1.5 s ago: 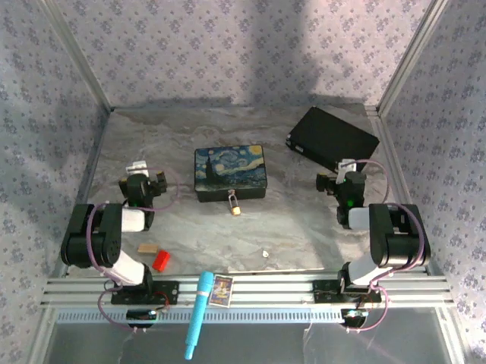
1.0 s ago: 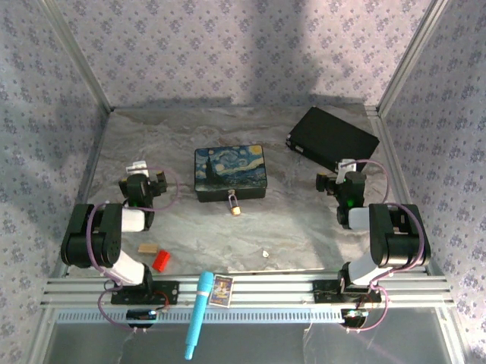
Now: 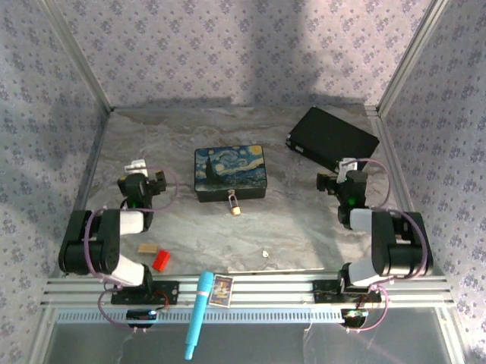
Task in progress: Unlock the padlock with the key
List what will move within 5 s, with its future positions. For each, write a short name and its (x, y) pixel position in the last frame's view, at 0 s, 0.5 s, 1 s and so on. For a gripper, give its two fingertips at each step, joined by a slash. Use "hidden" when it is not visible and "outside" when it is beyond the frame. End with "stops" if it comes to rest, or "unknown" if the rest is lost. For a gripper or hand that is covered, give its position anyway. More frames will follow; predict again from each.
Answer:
small silver key: (265, 253) (265, 253) (265, 253) (265, 253) hidden hidden hidden (260, 241) (255, 231) (247, 221) (244, 217)
left gripper: (122, 180)/(159, 172) (155, 184)/(186, 181) (187, 188)/(212, 189) (209, 193)/(229, 196) (215, 197)/(232, 202) (221, 202)/(235, 208) (225, 205)/(237, 213) (229, 218)/(239, 209) (231, 229)/(241, 213) (237, 224)/(242, 209) (240, 219)/(241, 209)
right gripper: (319, 176)/(354, 177) (303, 191)/(330, 187) (288, 206)/(307, 197) (276, 221)/(289, 209) (271, 236)/(280, 222) (265, 250)/(271, 236) (262, 257)/(264, 249) (261, 246)/(262, 242) (257, 234)/(258, 229) (249, 224)/(250, 220) (245, 221)/(246, 214)

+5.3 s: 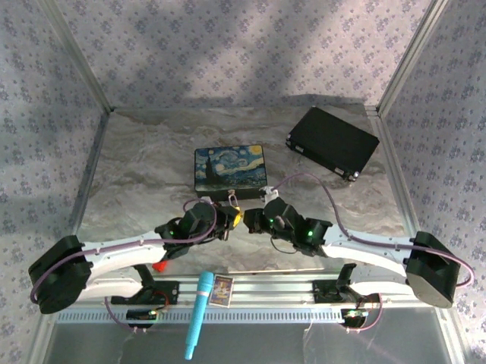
small silver key: (244, 216) (252, 209) (258, 203) (255, 206) (255, 206) (255, 206) (255, 206) (254, 206) (256, 208) (258, 209) (256, 215)
left gripper: (240, 217)/(240, 211) (248, 209)/(248, 203) (255, 203)/(256, 196) (256, 204)/(259, 196) (256, 207)/(260, 196) (253, 207)/(257, 198) (241, 207)/(249, 203) (229, 208)/(241, 209) (228, 210)/(241, 209) (232, 212)/(242, 207) (236, 212)/(243, 208)
right gripper: (245, 222)/(247, 212) (254, 213)/(256, 205) (260, 207)/(262, 200) (255, 211)/(257, 204) (254, 210)/(257, 204) (254, 209)/(256, 206) (254, 209)/(256, 206) (255, 209)/(256, 206) (256, 211)/(257, 207) (258, 212)/(259, 208) (257, 218)/(259, 215)

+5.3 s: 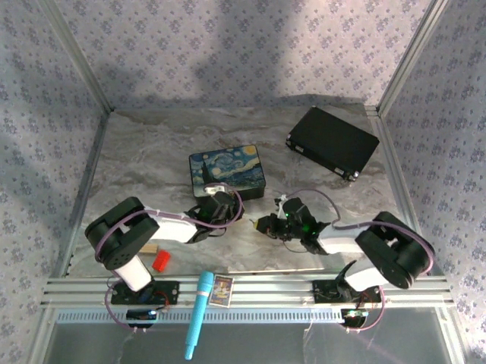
Starry Night tin box: (227, 174) (227, 174) (227, 174) (226, 175) (226, 175) (225, 174) (224, 172) (222, 172) (221, 170) stops
brass padlock: (236, 206) (237, 206) (236, 206) (236, 207) (235, 207) (234, 206) (233, 205) (232, 204) (230, 203) stops
small silver key: (253, 222) (247, 219) (246, 218) (245, 218) (245, 218) (245, 218) (243, 216) (242, 215) (240, 213) (238, 210) (238, 208)
left gripper: (236, 213)/(243, 209) (237, 212)/(244, 208) (236, 213)/(243, 208) (236, 214)/(242, 209) (235, 214)/(241, 209) (234, 212)/(241, 208) (234, 211)/(241, 207) (233, 210)/(240, 205) (231, 207)/(238, 203) (230, 205)/(237, 200) (230, 204)/(237, 198)
right gripper: (254, 225)/(255, 221) (247, 222)/(249, 218) (246, 221)/(248, 218) (245, 221)/(247, 217) (245, 221)/(247, 217) (245, 221)/(247, 217) (243, 219)/(246, 216) (242, 218)/(244, 214) (240, 215)/(242, 212) (238, 213)/(241, 209) (239, 211)/(241, 207)

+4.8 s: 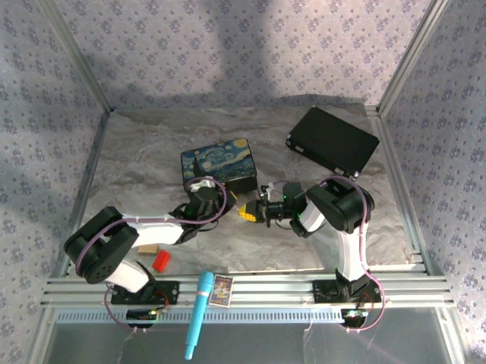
Starry Night tin box: (219, 168) (219, 167) (221, 168) (224, 169) (226, 170) (229, 172) (231, 174) (234, 177) (229, 179) stops
brass padlock: (229, 200) (230, 197) (232, 199) (235, 201) (237, 202) (238, 205) (239, 208) (240, 210) (233, 212) stops
small silver key: (238, 209) (239, 206) (240, 208) (242, 210) (243, 212) (244, 215) (246, 218) (247, 221) (239, 224) stops
left gripper: (230, 205)/(237, 199) (231, 202)/(238, 196) (233, 204)/(240, 199) (235, 206)/(242, 201) (237, 208)/(244, 203) (238, 210)/(245, 206) (238, 213)/(246, 208) (239, 215)/(247, 211) (232, 218)/(240, 214) stops
right gripper: (238, 212)/(241, 209) (240, 208)/(242, 205) (241, 210)/(243, 206) (241, 211)/(244, 208) (242, 213)/(245, 209) (245, 218)/(249, 213) (248, 222)/(253, 216) (251, 227)/(257, 220) (238, 227)/(243, 224) (236, 225)/(240, 222) (238, 222)/(241, 219)

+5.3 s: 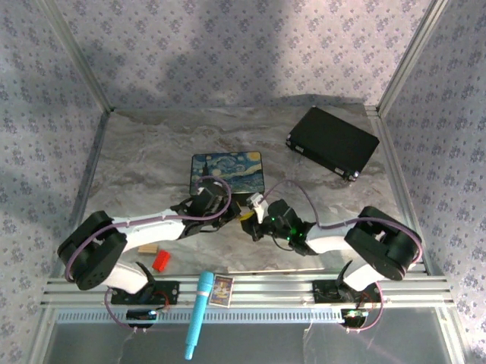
left gripper: (233, 215)/(241, 211) (235, 215)/(242, 211) (237, 215)/(244, 211) (238, 216)/(245, 212) (239, 218)/(246, 214) (239, 217)/(246, 214) (238, 216)/(245, 212) (234, 216)/(241, 213) (231, 215)/(238, 213) (227, 216)/(234, 216) (222, 218)/(230, 220)
right gripper: (239, 220)/(242, 217) (242, 221)/(244, 217) (245, 223)/(246, 217) (252, 215)/(256, 207) (261, 205)/(268, 195) (261, 197)/(269, 186) (256, 191)/(261, 181) (252, 190)/(258, 180) (249, 189)/(254, 179) stops

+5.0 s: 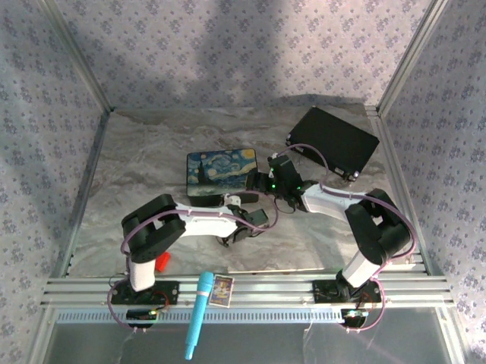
left gripper: (222, 218)/(230, 220) (220, 217)/(230, 221) (205, 209)/(227, 210) (197, 207)/(216, 206) (191, 206)/(204, 205) (190, 207)/(202, 206) (190, 208)/(202, 206) (193, 206)/(205, 204) (207, 202)/(216, 201) (216, 200)/(224, 199) (222, 199)/(230, 197)
right gripper: (247, 188)/(252, 177) (246, 187)/(251, 177) (251, 187)/(256, 176) (237, 203)/(241, 191) (217, 224)/(221, 209) (215, 223)/(219, 212) (215, 221)/(219, 214) (219, 221)/(223, 215) (223, 220)/(228, 215) (224, 218)/(230, 213) (225, 216)/(231, 212)

